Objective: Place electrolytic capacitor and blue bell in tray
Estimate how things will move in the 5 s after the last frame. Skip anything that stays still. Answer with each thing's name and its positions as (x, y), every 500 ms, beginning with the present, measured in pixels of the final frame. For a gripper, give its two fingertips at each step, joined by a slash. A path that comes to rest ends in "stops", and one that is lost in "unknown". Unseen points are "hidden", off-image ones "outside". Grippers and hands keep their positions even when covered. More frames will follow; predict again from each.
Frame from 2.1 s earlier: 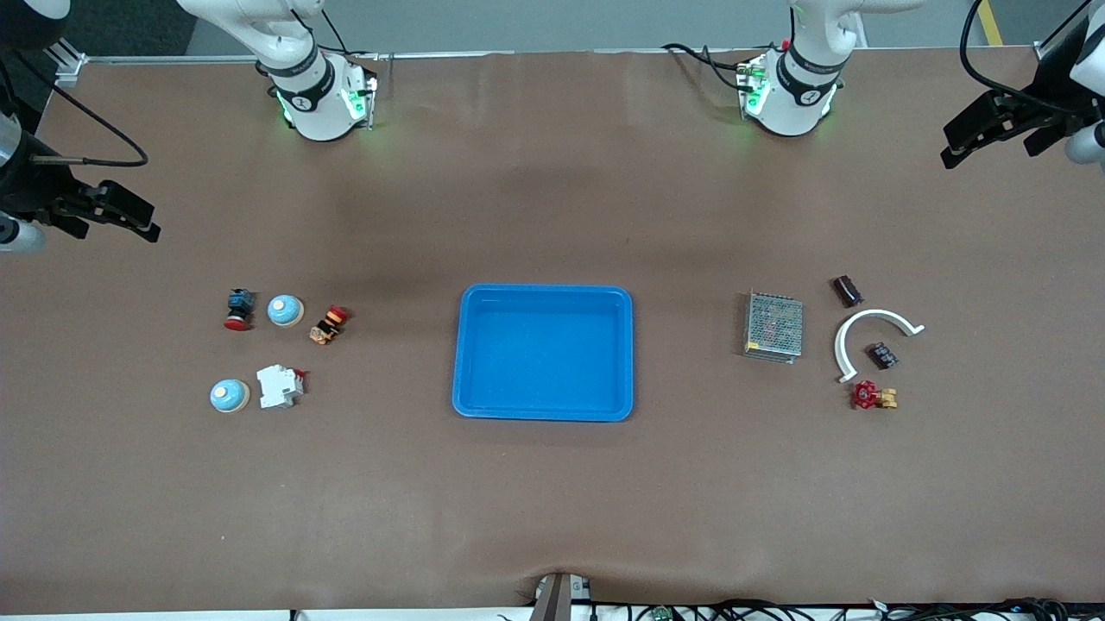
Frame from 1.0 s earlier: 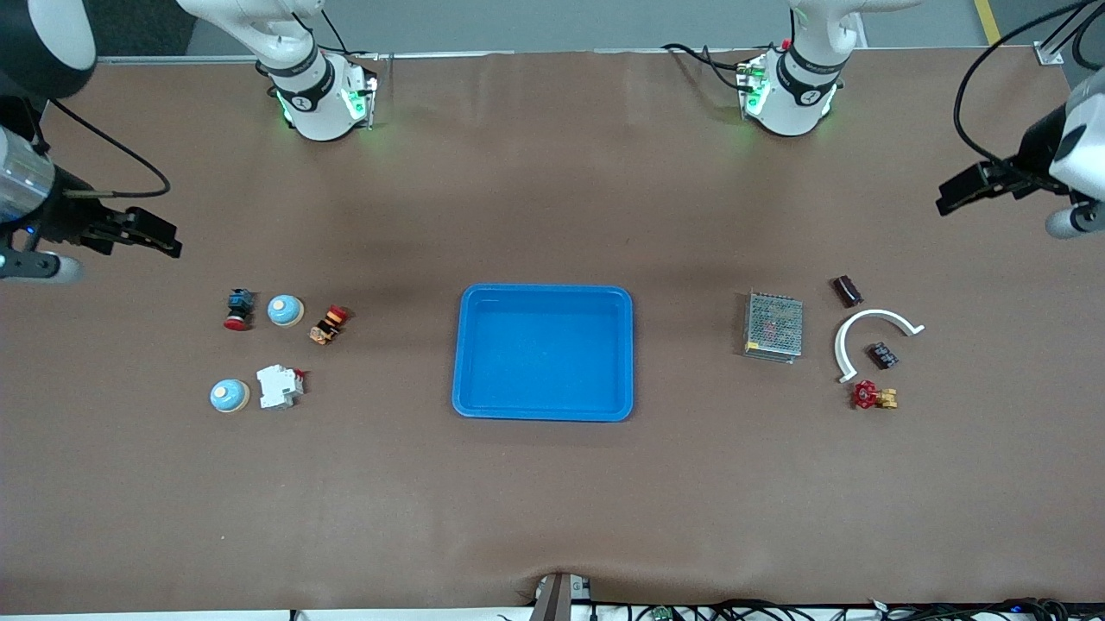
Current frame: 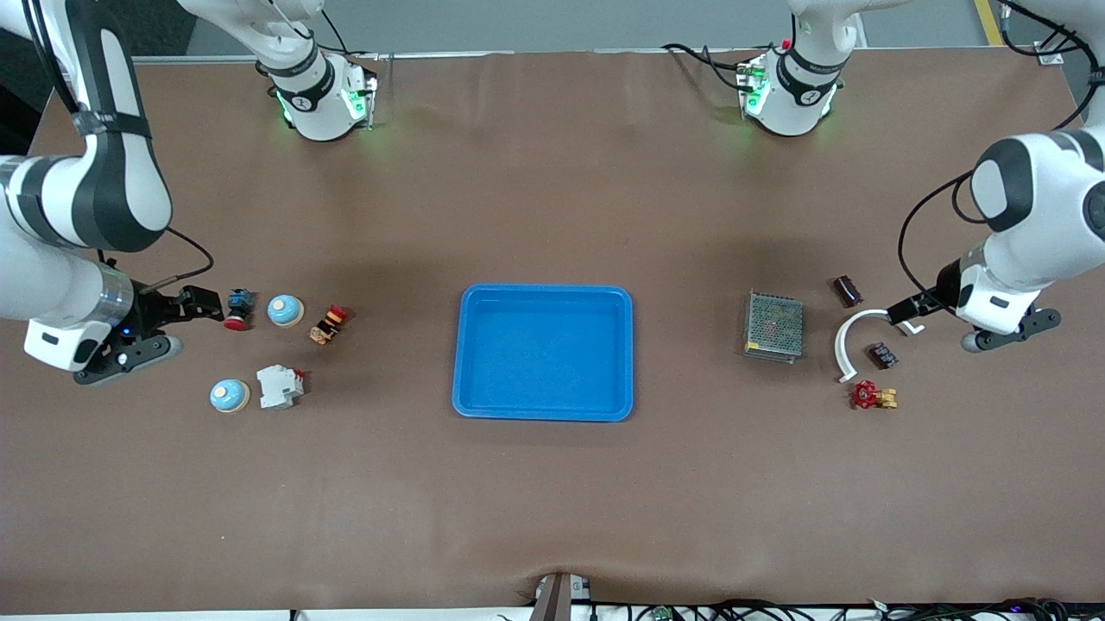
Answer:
black electrolytic capacitor: (882, 355) (882, 355) (882, 355) (882, 355) (883, 357) (890, 363) (873, 367) (807, 361) (718, 343) (640, 334) (606, 337)
robot's left gripper: (892, 319)/(938, 303) (886, 347)/(920, 332) (879, 355)/(906, 343) (872, 363)/(895, 352) (872, 361)/(886, 354) (893, 367)/(908, 361) (867, 374)/(882, 369) (798, 366)/(813, 360) (716, 348)/(732, 340) (636, 331)/(650, 322) (602, 335)/(613, 323)
robot's right gripper: (166, 336)/(219, 315) (176, 368)/(221, 337) (192, 390)/(229, 353) (189, 401)/(223, 363) (199, 406)/(232, 369) (203, 412)/(236, 375) (206, 414)/(239, 377) (208, 418)/(241, 381) (212, 416)/(241, 385) stops

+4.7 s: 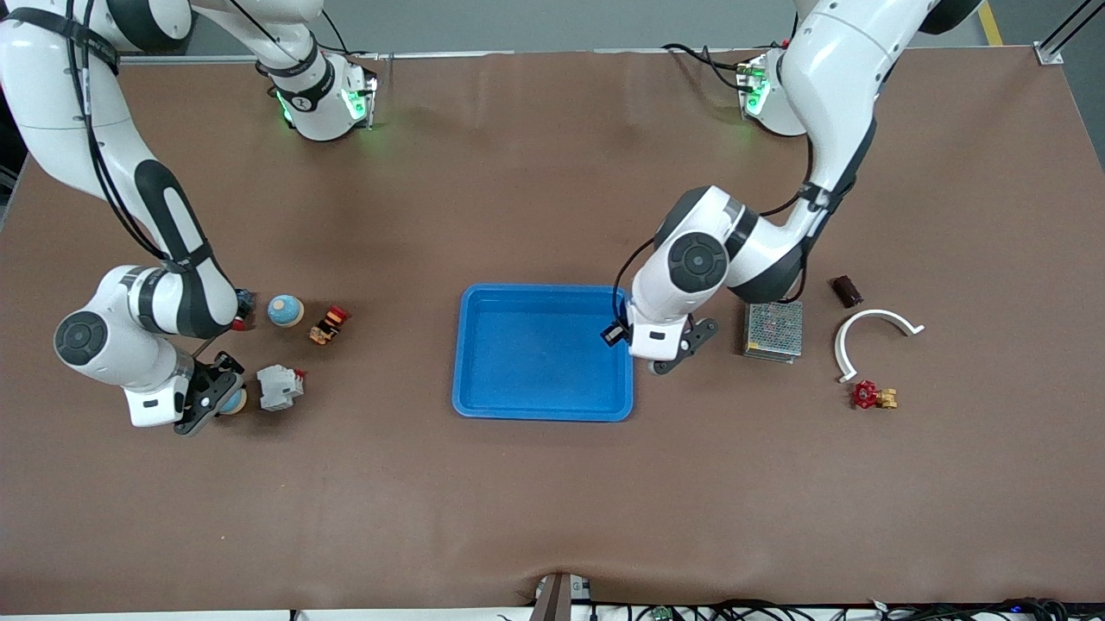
robot's left gripper: (614, 333)/(627, 323) (596, 335)/(606, 322) (589, 335)/(598, 321) (588, 366)/(615, 330) (670, 388)/(708, 351) (784, 358)/(837, 327) (855, 319)/(918, 294) (910, 257)/(983, 240) (921, 218)/(994, 206) (930, 183)/(1002, 176) (926, 177)/(999, 170)
robot's right gripper: (215, 411)/(238, 386) (213, 413)/(239, 389) (283, 388)/(315, 371) (365, 358)/(400, 351) (437, 330)/(471, 328) (480, 325)/(512, 324) (493, 323)/(525, 323) (494, 323)/(525, 323) (493, 322)/(527, 322) (488, 321)/(533, 321) (453, 285)/(506, 284)

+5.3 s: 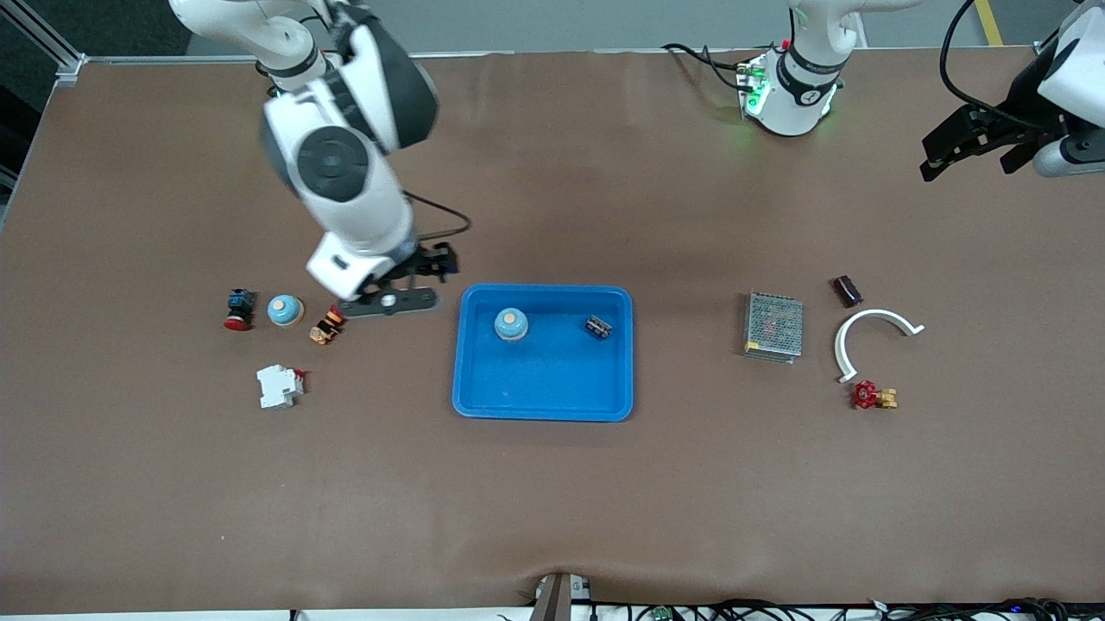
robot's left gripper: (926, 176)/(999, 169) (920, 176)/(993, 167) (919, 176)/(993, 167) (926, 177)/(1000, 168) (921, 182)/(995, 173) (920, 181)/(994, 173) (920, 181)/(994, 173) (916, 192)/(989, 183) (895, 247)/(956, 235) (872, 276)/(921, 262) (857, 286)/(894, 273)
robot's right gripper: (380, 283)/(437, 276) (261, 287)/(317, 271) (221, 300)/(272, 281) (211, 314)/(259, 297) (229, 309)/(274, 293) (246, 315)/(288, 298) (262, 318)/(303, 301) (266, 318)/(306, 301) (268, 318)/(306, 302) (274, 317)/(302, 305) (271, 321)/(301, 309)

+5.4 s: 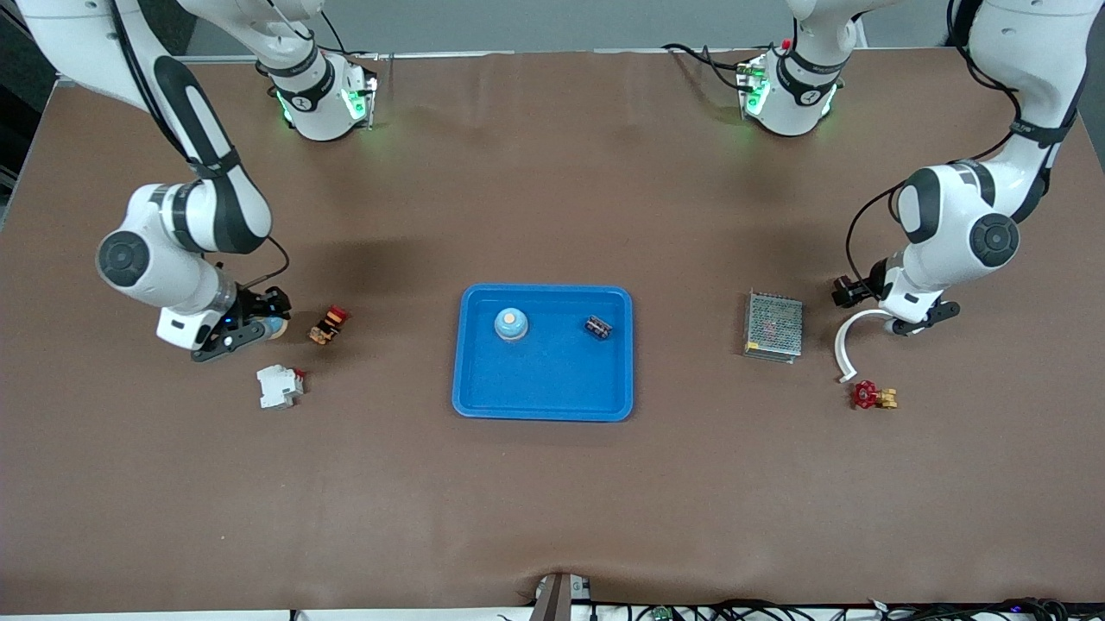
blue bell: (269, 323) (318, 330) (366, 337) (413, 343) (443, 349) (472, 354) (496, 359) (501, 361) stops
dark brown electrolytic capacitor: (846, 290) (841, 297) (837, 304) (830, 311) (773, 326) (716, 340) (665, 353) (641, 356) (620, 361) (608, 366) (595, 372)
robot's left gripper: (836, 301)/(868, 289) (836, 301)/(855, 294) (839, 306)/(852, 302) (825, 321)/(840, 315) (770, 338)/(784, 330) (709, 355)/(721, 344) (660, 359)/(670, 347) (642, 363)/(651, 351) (616, 368)/(625, 355) (601, 378)/(609, 365) (586, 383)/(593, 370)
robot's right gripper: (253, 329)/(284, 316) (263, 336)/(299, 326) (338, 335)/(375, 334) (397, 339)/(433, 342) (445, 343)/(479, 349) (477, 347)/(510, 354) (481, 353)/(513, 360) (487, 356)/(518, 363) (489, 359)/(520, 365) (495, 358)/(526, 363) (492, 357)/(529, 364)

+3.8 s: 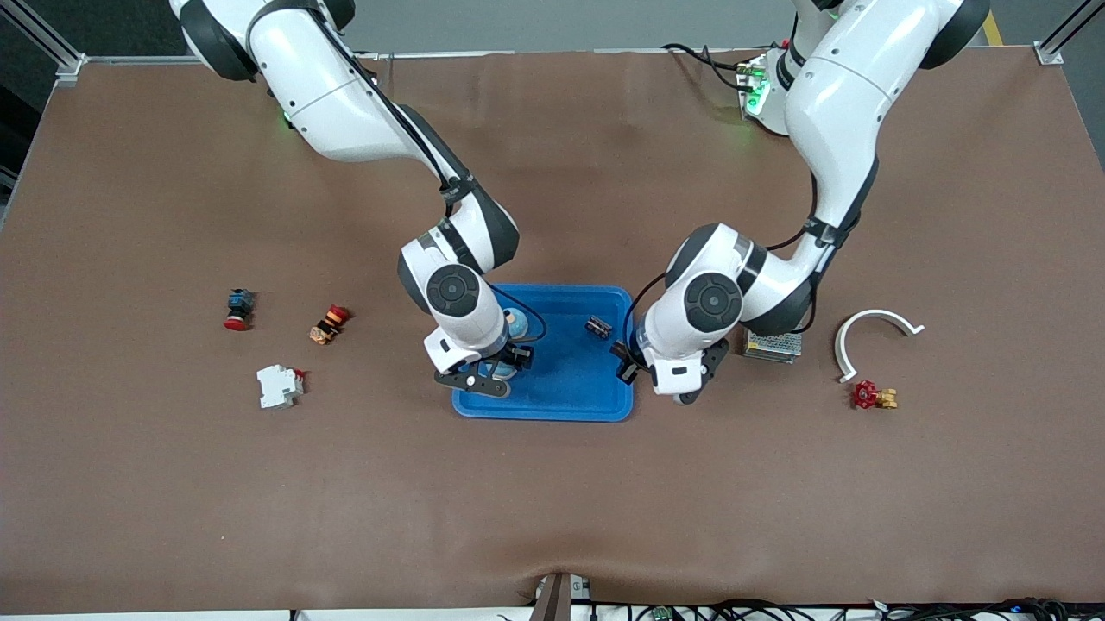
dark brown electrolytic capacitor: (625, 359) (612, 364) (599, 370) (589, 374) stops
robot's left gripper: (625, 365)/(634, 352) (607, 373)/(615, 361) (588, 382)/(596, 369) (585, 392)/(598, 367) (612, 407)/(639, 369) (678, 397)/(716, 362) (764, 372)/(816, 346) (858, 338)/(921, 321) (903, 293)/(974, 280) (904, 248)/(976, 238) (906, 233)/(977, 223)
robot's right gripper: (488, 359)/(519, 365) (493, 359)/(524, 365) (496, 358)/(527, 363) (489, 360)/(532, 368) (468, 316)/(519, 323) (429, 252)/(488, 257) (314, 183)/(381, 182) (180, 165)/(250, 160) (90, 187)/(157, 187) (44, 217)/(112, 217) (49, 220)/(117, 220)

